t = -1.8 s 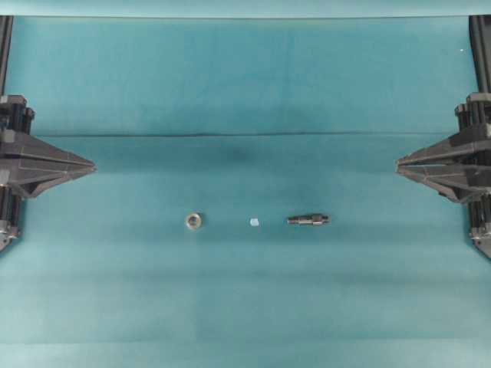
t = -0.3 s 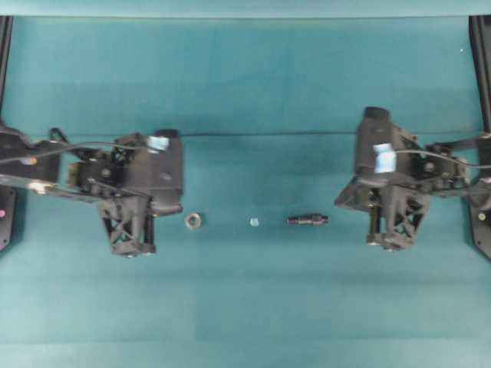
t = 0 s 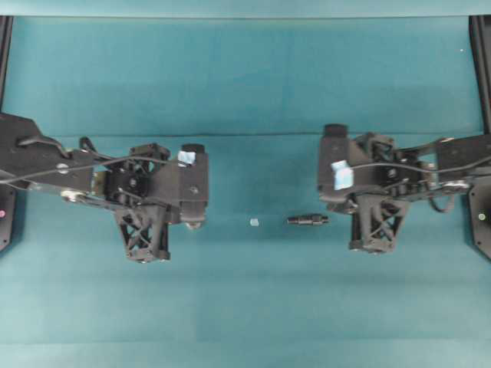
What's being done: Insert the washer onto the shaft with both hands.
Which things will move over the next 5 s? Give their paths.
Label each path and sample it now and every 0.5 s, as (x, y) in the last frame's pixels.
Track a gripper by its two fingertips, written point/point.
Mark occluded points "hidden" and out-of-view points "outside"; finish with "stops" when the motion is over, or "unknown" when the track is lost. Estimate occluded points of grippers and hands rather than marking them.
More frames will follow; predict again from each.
robot's left gripper: (192, 219)/(192, 220) (194, 224)/(194, 225) (197, 222)/(197, 223) (201, 223)/(201, 224) (203, 223)/(203, 224) (196, 202)/(195, 247) (199, 203)/(198, 248) (202, 201)/(203, 245) stops
robot's right gripper: (331, 206)/(331, 206) (318, 210)/(318, 210) (314, 213)/(314, 213) (320, 215)/(320, 215) (314, 218)/(314, 211) (315, 236)/(315, 192) (322, 239)/(321, 196) (322, 240)/(321, 197) (321, 240)/(321, 198) (320, 240)/(319, 198) (319, 237)/(318, 200)

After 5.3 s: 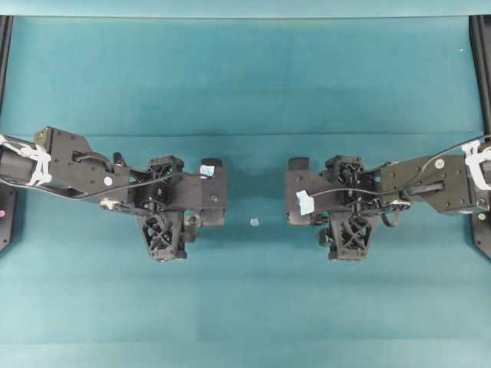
silver metal washer: (193, 221) (193, 220) (193, 220) hidden (208, 205) (219, 202) (230, 200) (242, 198) (245, 199) (247, 206) (250, 205)
dark threaded metal shaft: (308, 220) (308, 219) (308, 219) (302, 215) (295, 211) (285, 210) (276, 211) (272, 210) (270, 209) stops
robot's left gripper: (200, 205)/(201, 239) (200, 215)/(200, 232) (200, 215)/(200, 232) (201, 210)/(202, 228) (211, 197)/(212, 216) (221, 193)/(222, 212) (234, 190)/(235, 209) (244, 189)/(245, 209) (248, 190)/(249, 209) (249, 198)/(249, 217) (253, 195)/(254, 214)
robot's right gripper: (318, 230)/(318, 207) (316, 221)/(315, 217) (316, 221)/(316, 217) (311, 217)/(311, 212) (304, 213)/(304, 208) (295, 213)/(295, 208) (284, 214)/(284, 209) (280, 213)/(280, 208) stops

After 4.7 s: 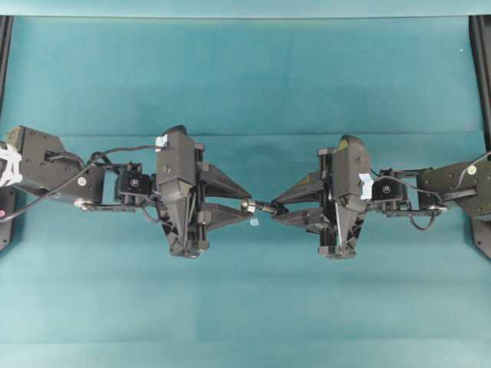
silver metal washer: (249, 205) (252, 204) (265, 207) (269, 207) (272, 208) (272, 208) (270, 208) (272, 209) stops
robot's left gripper: (252, 198)/(253, 217) (253, 196)/(254, 214) (268, 198)/(269, 217) (270, 200)/(272, 219) (275, 202)/(277, 220) (275, 202)/(277, 220) (271, 183)/(274, 226) (259, 186)/(262, 228) (233, 193)/(235, 236) (225, 195)/(226, 238) (221, 196)/(222, 238)

